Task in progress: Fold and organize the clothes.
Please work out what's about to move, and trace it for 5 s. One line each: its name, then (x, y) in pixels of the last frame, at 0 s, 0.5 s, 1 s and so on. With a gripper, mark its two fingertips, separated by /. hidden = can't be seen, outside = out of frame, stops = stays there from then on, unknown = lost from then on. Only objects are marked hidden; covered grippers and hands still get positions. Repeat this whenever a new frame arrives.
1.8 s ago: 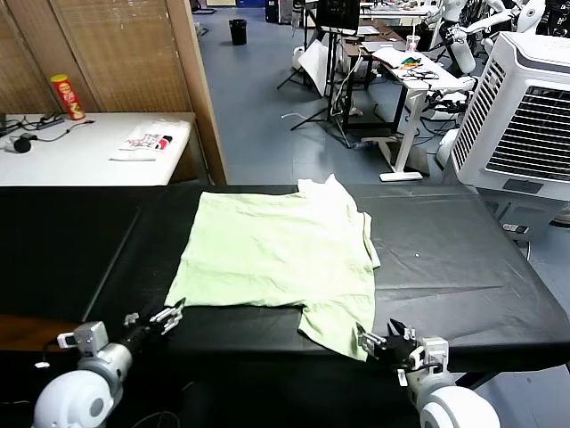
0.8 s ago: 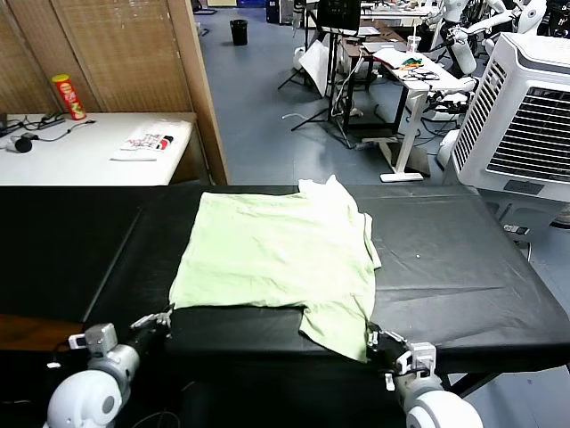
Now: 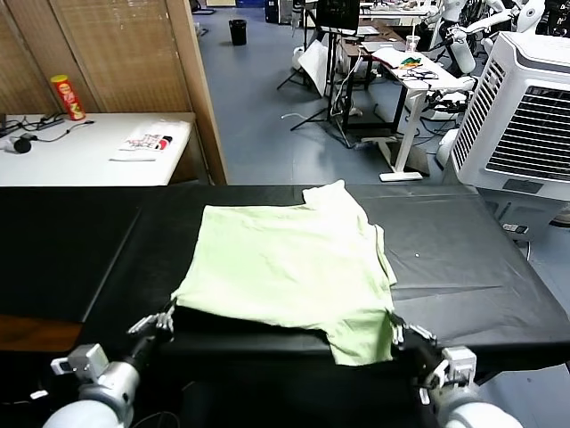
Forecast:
light green shirt: (295, 270) (291, 247) (289, 244) (291, 244) (291, 243) (291, 243) (292, 253) (293, 267) (293, 273) (294, 280) (294, 281)
robot's left gripper: (178, 297)/(181, 296) (176, 270)/(179, 269) (182, 259)/(184, 259) (170, 255)/(193, 252) (167, 275)/(198, 270) (172, 281)/(200, 276) (185, 287)/(188, 287) (175, 308)/(178, 308) (162, 333)/(180, 331) (154, 293)/(191, 290) (171, 230)/(201, 227)
robot's right gripper: (385, 294)/(382, 294) (382, 259)/(380, 259) (377, 251)/(374, 251) (400, 253)/(372, 257) (394, 273)/(369, 277) (386, 280)/(373, 282) (388, 292)/(386, 293) (392, 313)/(390, 314) (407, 330)/(389, 333) (425, 270)/(389, 275) (396, 214)/(366, 216)

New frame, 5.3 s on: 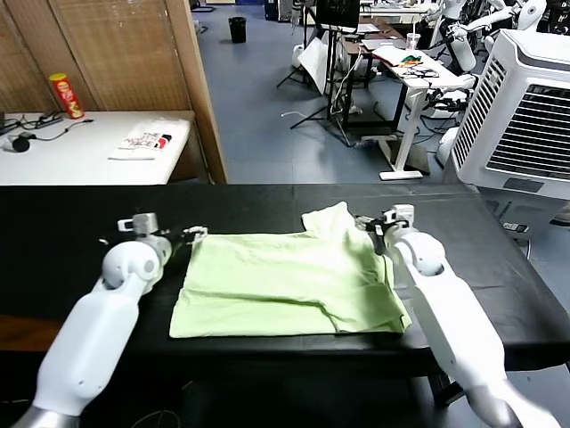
light green shirt: (294, 281) (294, 281) (293, 280) (292, 278) (291, 285) (292, 295) (292, 300) (292, 300) (292, 300) (292, 300) (292, 294)
robot's left gripper: (183, 232)/(211, 229) (191, 237)/(215, 235) (203, 234)/(206, 234) (196, 230)/(198, 230) (185, 250)/(188, 251) (174, 276)/(177, 277) (175, 304)/(178, 304) (161, 290)/(194, 292) (171, 280)/(202, 278) (179, 282)/(202, 280) (191, 277)/(194, 277)
robot's right gripper: (379, 213)/(352, 215) (364, 221)/(343, 223) (354, 221)/(352, 221) (363, 213)/(360, 213) (378, 237)/(376, 237) (384, 267)/(381, 268) (386, 278)/(383, 279) (414, 253)/(382, 258) (383, 248)/(359, 252) (377, 255)/(357, 258) (370, 256)/(363, 257)

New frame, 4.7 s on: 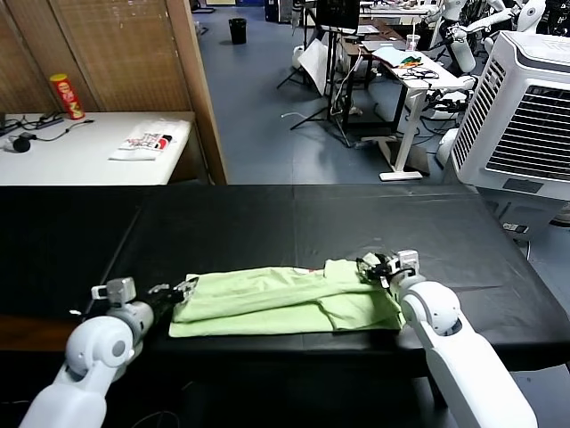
light green shirt: (292, 300) (291, 291) (290, 284) (290, 284) (291, 284) (273, 283) (235, 281) (232, 279) (250, 278) (258, 277) (260, 278)
robot's left gripper: (184, 282)/(202, 280) (190, 269)/(193, 268) (196, 249)/(205, 249) (172, 249)/(203, 248) (181, 280)/(209, 279) (194, 282)/(198, 282) (119, 273)/(123, 273) (192, 268)/(196, 268) (266, 263)/(270, 263) (285, 265)/(289, 265) (288, 262)/(315, 261)
robot's right gripper: (375, 256)/(357, 259) (372, 251)/(369, 252) (372, 248)/(367, 248) (403, 245)/(371, 249) (409, 247)/(376, 250) (410, 247)/(376, 251) (408, 251)/(374, 254) (415, 259)/(381, 262) (418, 266)/(384, 268) (409, 266)/(375, 268) (375, 257)/(343, 262)

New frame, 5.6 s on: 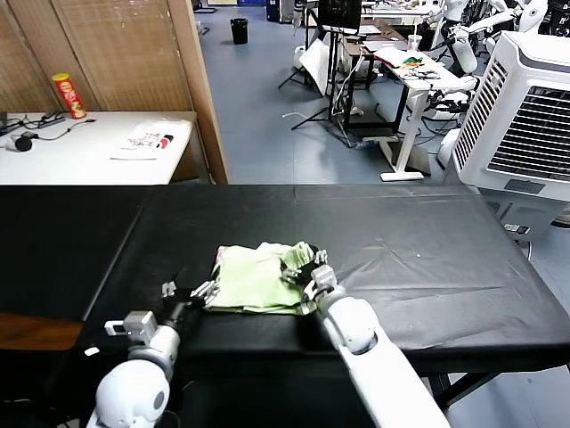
light green shirt: (263, 278) (264, 277) (265, 276) (253, 276) (223, 276) (200, 276) (204, 277) (209, 278) stops
robot's left gripper: (192, 267)/(226, 266) (196, 269)/(227, 265) (208, 265)/(232, 256) (221, 271)/(235, 262) (213, 266)/(216, 265) (154, 264)/(158, 263) (89, 232)/(93, 232) (211, 257)/(216, 258) (229, 255)/(264, 263) (198, 262)/(234, 267) (180, 274)/(217, 275)
robot's right gripper: (307, 245)/(280, 258) (314, 235)/(285, 245) (347, 237)/(315, 244) (364, 240)/(330, 246) (367, 243)/(333, 248) (364, 246)/(329, 251) (359, 245)/(325, 250) (361, 256)/(328, 262) (329, 274)/(299, 278) (283, 270)/(258, 273) (288, 254)/(285, 255)

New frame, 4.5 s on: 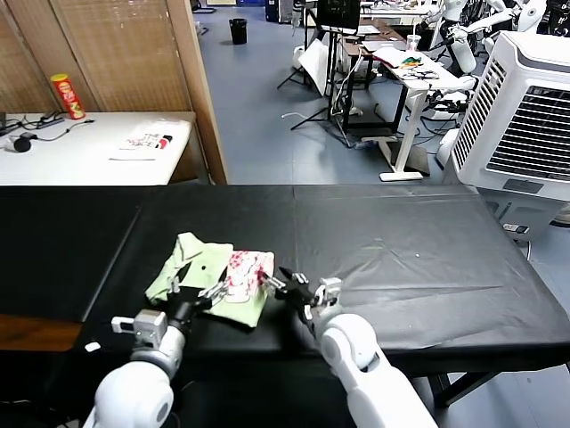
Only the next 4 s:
light green shirt: (211, 279) (211, 279) (211, 279) (211, 279) (216, 276) (231, 269) stops
robot's left gripper: (198, 262)/(234, 267) (180, 274)/(217, 275) (176, 277)/(213, 278) (173, 281)/(210, 281) (173, 284)/(210, 283) (177, 285)/(213, 284) (180, 281)/(216, 280) (171, 300)/(209, 301) (147, 318)/(187, 317)
robot's right gripper: (283, 270)/(258, 273) (288, 254)/(285, 255) (296, 256)/(285, 256) (282, 266)/(260, 265) (271, 259)/(269, 259) (281, 244)/(279, 244) (340, 238)/(313, 245) (396, 298)/(359, 304) (431, 325)/(390, 325)

